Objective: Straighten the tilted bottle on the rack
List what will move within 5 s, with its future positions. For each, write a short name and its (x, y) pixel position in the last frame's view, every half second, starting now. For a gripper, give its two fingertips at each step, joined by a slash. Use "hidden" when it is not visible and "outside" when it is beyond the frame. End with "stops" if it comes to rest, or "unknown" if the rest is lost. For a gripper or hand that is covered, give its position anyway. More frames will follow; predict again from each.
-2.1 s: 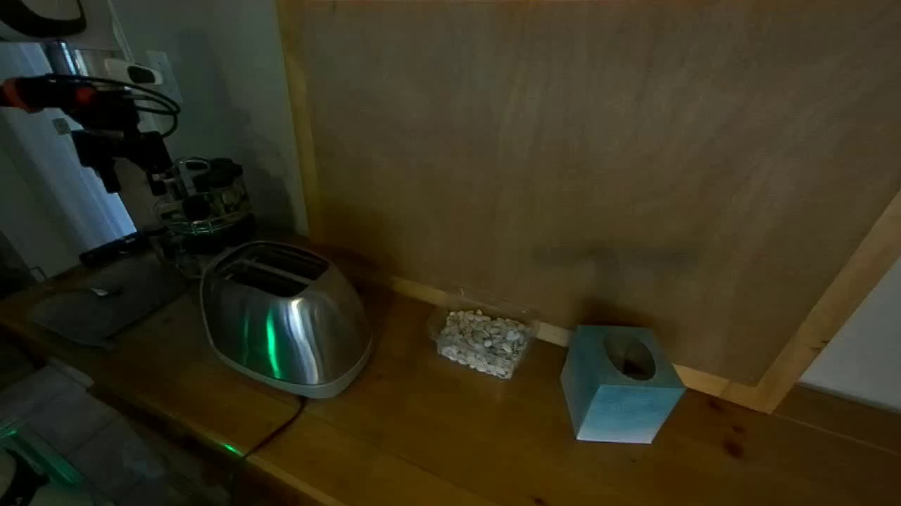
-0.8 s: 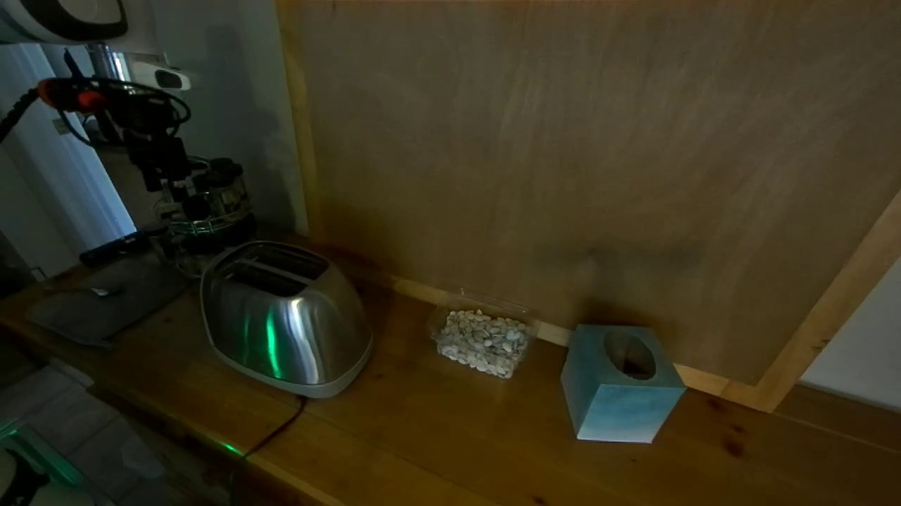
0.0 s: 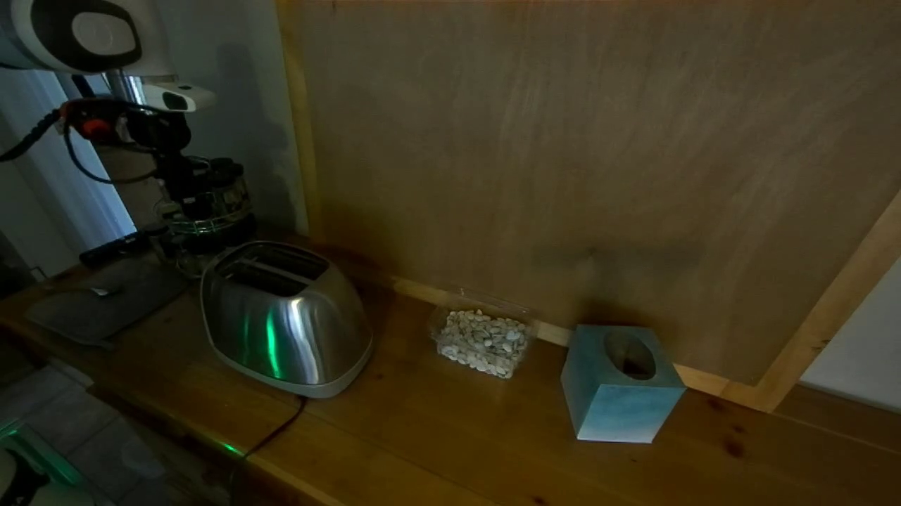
gripper: (192, 214)/(180, 199) (191, 213)/(181, 198) (190, 214)/(181, 197) (199, 205)/(191, 186) (202, 212)/(196, 191) stops

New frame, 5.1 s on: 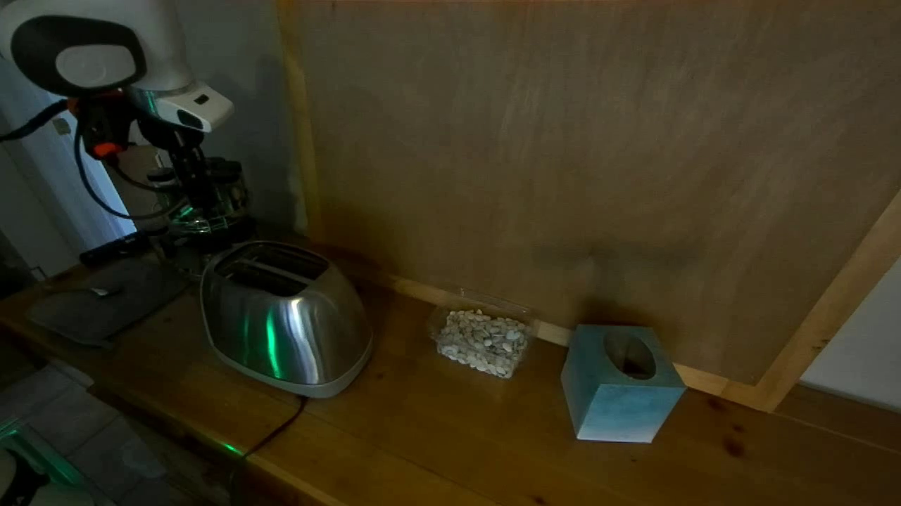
gripper: (199, 205)/(192, 188) (196, 192)/(186, 178) (191, 191)/(179, 178) (182, 189)/(167, 177) (181, 190)/(164, 178) (158, 188)/(138, 176) (149, 189)/(128, 177) (152, 191)/(124, 175) (171, 211)/(136, 188) (179, 215)/(146, 190) (180, 215)/(147, 188)

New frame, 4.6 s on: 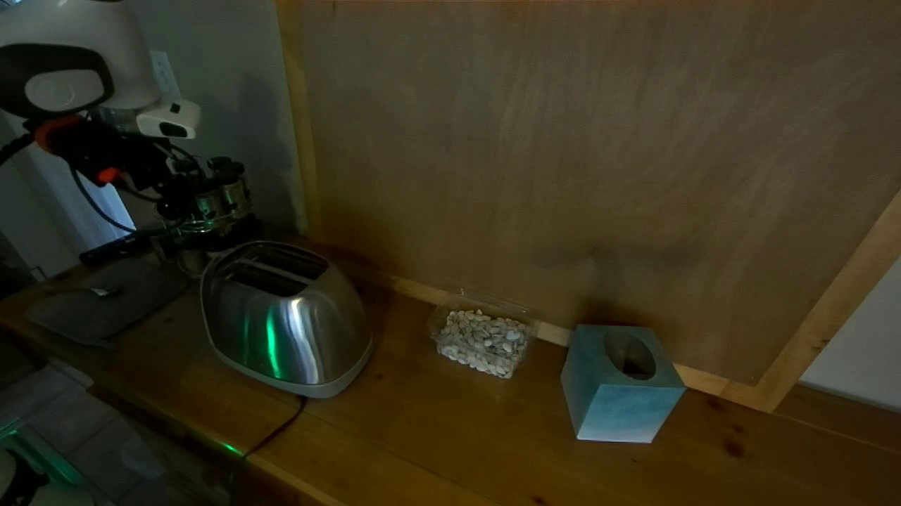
gripper: (179, 215)/(146, 189) (181, 215)/(148, 188) (179, 216)/(156, 198) (176, 214)/(155, 197) (176, 213)/(155, 196) (180, 200)/(160, 184) (176, 191)/(157, 178) (187, 194)/(153, 175) (195, 197)/(162, 177) (201, 193)/(167, 174) (216, 186)/(179, 166)

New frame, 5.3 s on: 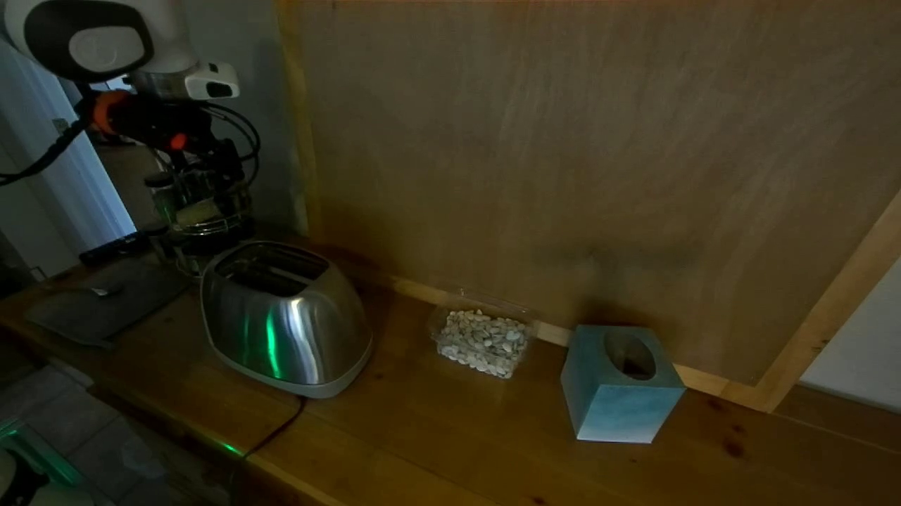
gripper: (226, 186)/(184, 169) (217, 203)/(172, 185) (195, 209)/(148, 190) (186, 209)/(139, 191) (207, 184)/(160, 166) (231, 196)/(180, 180) (230, 207)/(179, 191) (230, 208)/(179, 192) (223, 213)/(185, 201) (220, 208)/(192, 199) (208, 202)/(197, 197)

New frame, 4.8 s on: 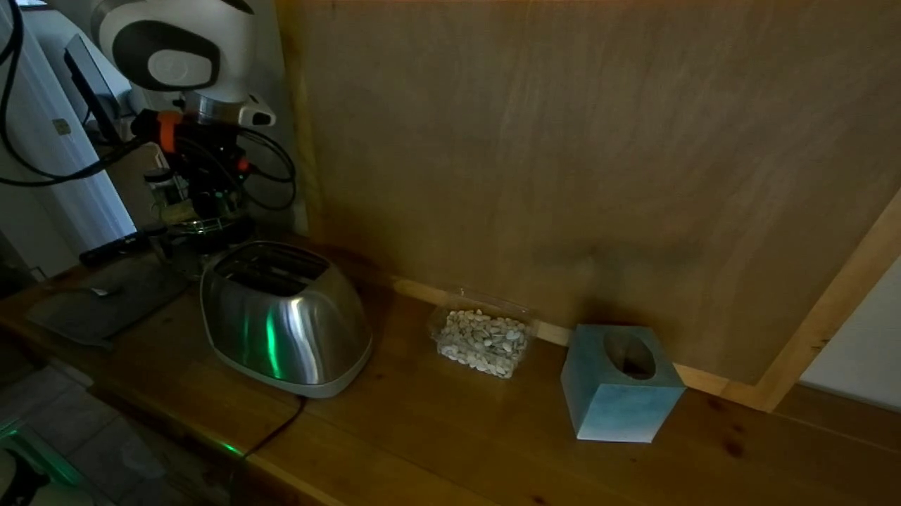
gripper: (212, 204)/(194, 197) (212, 207)/(189, 198) (222, 219)/(176, 199) (215, 222)/(172, 198) (195, 219)/(157, 192) (183, 212)/(142, 184) (184, 215)/(144, 187) (194, 214)/(154, 189) (193, 216)/(160, 195) (195, 215)/(158, 192) (190, 220)/(155, 200)

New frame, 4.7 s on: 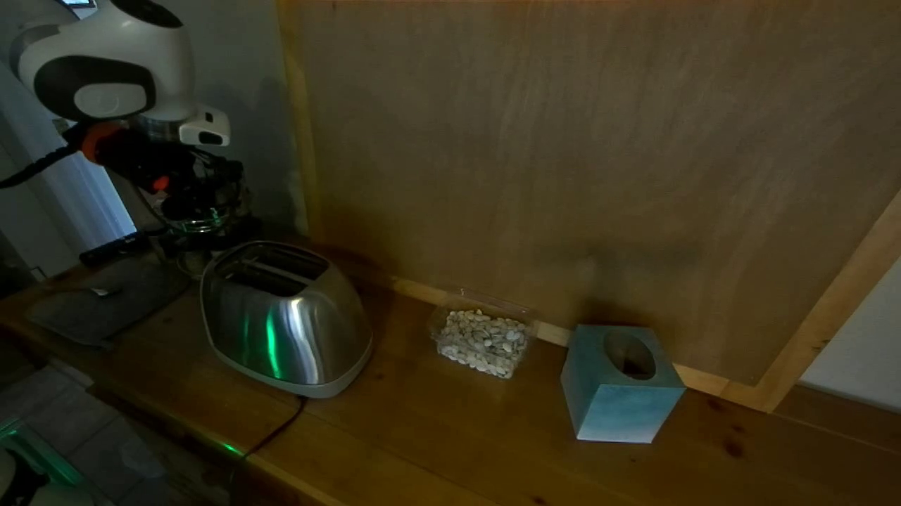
gripper: (195, 217)/(156, 193) (186, 220)/(156, 203) (182, 215)/(156, 199) (174, 201)/(151, 186) (169, 198)/(148, 185) (169, 197)/(148, 187) (175, 198)/(154, 191) (173, 194)/(151, 190) (173, 190)/(151, 189) (174, 188)/(152, 189) (180, 180)/(143, 183)

